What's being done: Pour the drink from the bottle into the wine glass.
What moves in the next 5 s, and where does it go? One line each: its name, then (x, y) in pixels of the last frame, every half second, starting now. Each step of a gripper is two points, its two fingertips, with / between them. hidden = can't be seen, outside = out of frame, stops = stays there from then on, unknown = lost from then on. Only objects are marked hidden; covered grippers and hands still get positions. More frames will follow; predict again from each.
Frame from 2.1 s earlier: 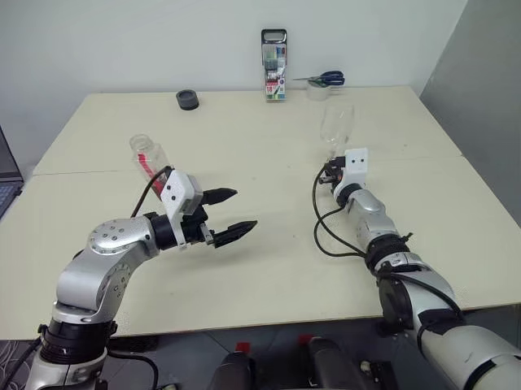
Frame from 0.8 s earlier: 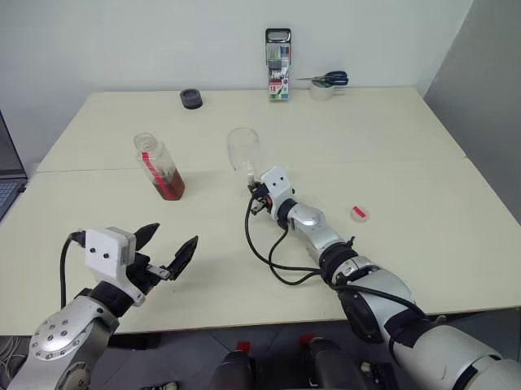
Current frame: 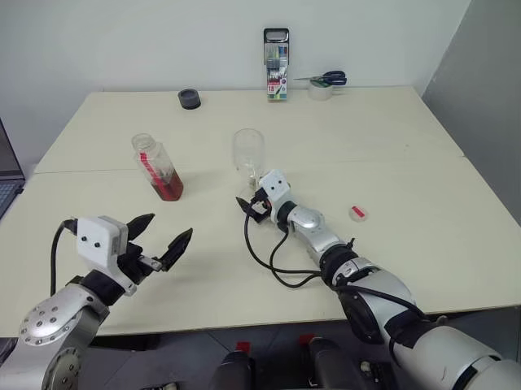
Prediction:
clear drink bottle with red stripe: (160, 167) (160, 167) (164, 166) (164, 166) (164, 166) (164, 166) (164, 166) (174, 154) (189, 136) (204, 118) (209, 112)
left gripper: (155, 214)/(192, 228) (135, 212)/(175, 219) (114, 188)/(155, 192) (122, 175)/(162, 180) (130, 163)/(168, 169) (142, 159)/(178, 164) (146, 161)/(179, 165) (159, 153)/(182, 151) (175, 136)/(190, 125) (192, 120)/(199, 100) (199, 114)/(205, 93)
right gripper: (236, 197)/(265, 177) (283, 205)/(302, 181) (280, 206)/(295, 171) (280, 197)/(299, 167) (280, 188)/(303, 162) (275, 184)/(295, 152) (275, 177)/(297, 146) (275, 172)/(299, 141) (273, 166)/(299, 136) (271, 161)/(300, 131) (272, 162)/(301, 132)

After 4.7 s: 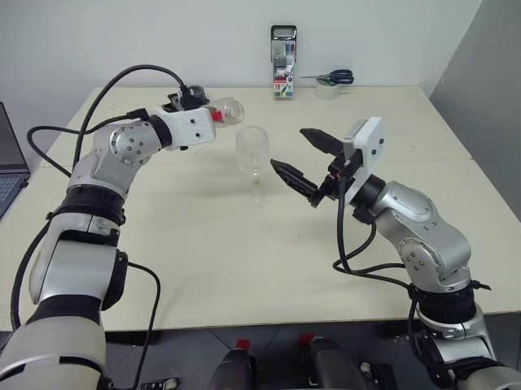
clear drink bottle with red stripe: (208, 115) (210, 110) (212, 105) (212, 101) (212, 100) (212, 100) (210, 103) (195, 113) (158, 133) (152, 157) (161, 167)
left gripper: (196, 115)/(202, 94) (201, 113)/(208, 92) (206, 110)/(214, 91) (208, 108)/(218, 88) (208, 105)/(219, 85) (207, 105)/(218, 85) (206, 107)/(215, 86) (188, 116)/(200, 99) (146, 135)/(170, 131) (138, 155)/(165, 157) (146, 164)/(175, 167)
right gripper: (270, 160)/(300, 130) (272, 163)/(301, 133) (275, 165)/(303, 136) (276, 167)/(304, 139) (274, 168)/(304, 140) (273, 169)/(303, 141) (273, 171)/(301, 142) (273, 183)/(299, 152) (275, 213)/(297, 176) (280, 218)/(300, 180) (283, 211)/(304, 175)

